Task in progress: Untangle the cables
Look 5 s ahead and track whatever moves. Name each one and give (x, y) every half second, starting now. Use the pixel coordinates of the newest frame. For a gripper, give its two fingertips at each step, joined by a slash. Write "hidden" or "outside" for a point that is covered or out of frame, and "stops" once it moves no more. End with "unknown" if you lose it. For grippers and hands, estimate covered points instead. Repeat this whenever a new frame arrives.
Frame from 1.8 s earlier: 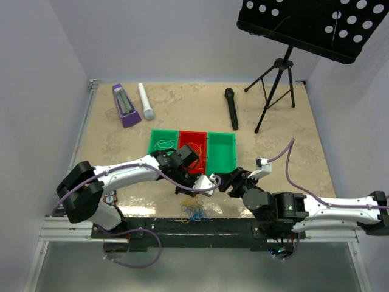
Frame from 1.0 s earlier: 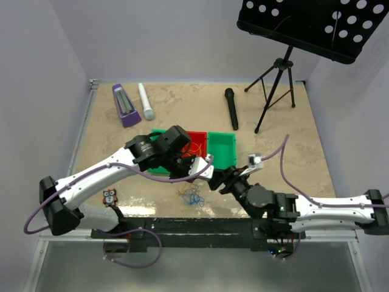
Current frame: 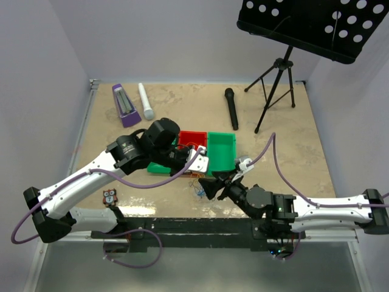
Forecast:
yellow cable: (198, 177) (199, 173) (200, 165) (195, 138) (157, 110) (139, 106) (114, 112) (119, 116) (156, 115) (154, 113) (160, 118)
blue cable: (199, 189) (195, 200) (193, 209) (193, 210) (193, 210) (194, 210) (194, 210) (193, 209) stops
robot's left gripper: (200, 172)/(200, 172) (205, 170)/(205, 170) (209, 137)/(209, 137) (190, 74)/(190, 74) outside outside outside outside (111, 13)/(111, 13) (108, 14)/(108, 14) (104, 19)/(104, 19)
robot's right gripper: (199, 179)/(211, 172) (185, 178)/(197, 172) (184, 191)/(193, 186) (186, 198)/(195, 194) (187, 201)/(196, 197) (187, 204)/(198, 200) (187, 207)/(199, 203) (187, 206)/(202, 201) (189, 195)/(202, 188) (174, 187)/(191, 177) (180, 156)/(182, 156)

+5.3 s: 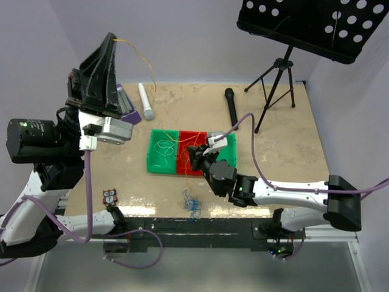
yellow cable: (167, 123) (189, 142) (193, 153) (194, 158) (197, 156) (196, 156) stops
blue cable: (192, 205) (192, 204) (197, 200) (201, 196) stops
robot's left gripper: (117, 33)/(117, 33) (185, 94)/(185, 94) (200, 138)/(200, 138) (201, 151)/(201, 151) (196, 165)/(196, 165) (199, 164)/(199, 164) (200, 165)/(200, 165) (200, 166)/(199, 168) (200, 170)/(200, 172) (195, 160)/(196, 163) (197, 163)/(197, 166)
robot's right gripper: (189, 146)/(189, 146) (208, 141)/(208, 141) (199, 138)/(199, 138) (195, 151)/(195, 151) stops

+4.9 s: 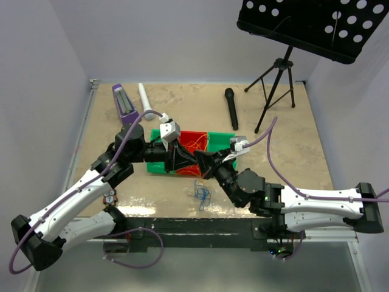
yellow cable: (194, 157) (194, 158) (195, 158) (195, 156) (192, 152) (189, 154) (189, 151) (188, 148) (189, 144) (192, 148) (193, 150)
blue cable: (202, 194) (202, 194) (202, 194) (202, 193) (199, 192) (193, 188) (189, 187) (184, 194) (187, 201) (196, 211) (198, 212)
robot's left gripper: (197, 159)/(197, 162) (196, 161)/(197, 164) (198, 163)/(199, 170) (200, 165)/(200, 166) (193, 145)/(193, 145) (191, 143)/(191, 143) (191, 148)/(191, 148) (192, 145)/(192, 145) (189, 114)/(189, 114) (194, 126)/(194, 126) (194, 126)/(194, 126)
robot's right gripper: (195, 150)/(195, 150) (195, 150)/(195, 150) (195, 150)/(195, 150) (194, 151)/(194, 151) (191, 160)/(205, 156) (181, 187)/(194, 181) (182, 183)/(193, 179) (183, 179)/(185, 179) (188, 193)/(188, 193) (197, 200)/(197, 199) (202, 198)/(203, 198)

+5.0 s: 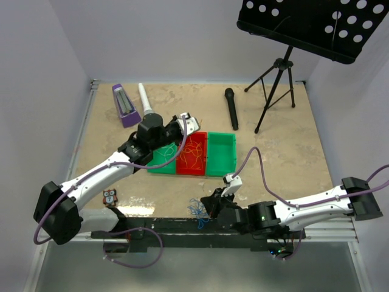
yellow cable: (193, 150) (196, 152) (198, 156) (198, 158) (198, 160) (198, 160) (197, 159) (197, 158) (196, 158) stops
robot's left gripper: (194, 126)/(194, 126) (205, 138)/(205, 138) (202, 147)/(203, 149) (199, 144)/(204, 154) (195, 141)/(199, 151) (191, 161)/(191, 171) (195, 165)/(194, 172) (195, 154)/(196, 154) (190, 150)/(191, 151) (190, 152)/(192, 155) (193, 142)/(200, 154)
robot's right gripper: (202, 198)/(203, 198) (201, 199)/(203, 198) (202, 198)/(203, 197) (197, 198)/(207, 196) (194, 197)/(210, 193) (206, 175)/(223, 177) (208, 161)/(225, 164) (211, 159)/(228, 163) (206, 158)/(223, 160) (207, 155)/(222, 158) (208, 148)/(220, 152)

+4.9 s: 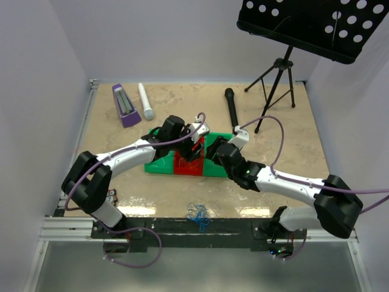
yellow cable: (193, 158) (193, 158) (193, 158) (193, 158) (194, 158) (189, 156) (184, 158) (186, 160) stops
robot's left gripper: (193, 145)/(200, 156) (190, 132)/(197, 143) (190, 127)/(198, 138) (188, 118)/(196, 130) (186, 118)/(194, 130) (178, 113)/(186, 123) (173, 113)/(182, 122) (172, 115)/(181, 124) (171, 116)/(180, 125) (170, 118)/(179, 127) (165, 112)/(174, 121)
robot's right gripper: (208, 148)/(220, 151) (208, 148)/(221, 152) (206, 157)/(220, 160) (209, 167)/(223, 170) (215, 155)/(222, 158) (212, 139)/(212, 139) (189, 142)/(189, 142) (185, 150)/(185, 150) (182, 142)/(190, 143) (187, 145)/(199, 145) (176, 180)/(186, 173)

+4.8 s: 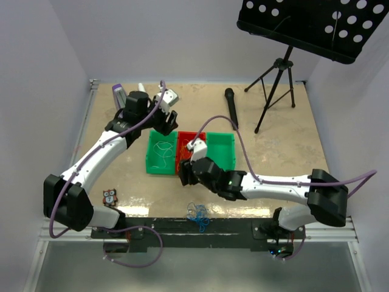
robot's left gripper: (168, 116)/(177, 125) (164, 112)/(173, 120) (163, 112)/(172, 120) (163, 112)/(172, 120) (163, 112)/(173, 120) (163, 112)/(173, 120) (164, 112)/(174, 121) (163, 112)/(174, 121) (163, 112)/(173, 121) (164, 113)/(174, 122) (150, 104)/(163, 111)
robot's right gripper: (179, 171)/(190, 166) (175, 188)/(184, 180) (179, 184)/(179, 184) (179, 153)/(179, 153) (185, 149)/(185, 149) (182, 151)/(182, 151) (179, 148)/(186, 145) (181, 143)/(188, 141) (187, 146)/(192, 145) (191, 136)/(198, 134) (171, 165)/(184, 158)

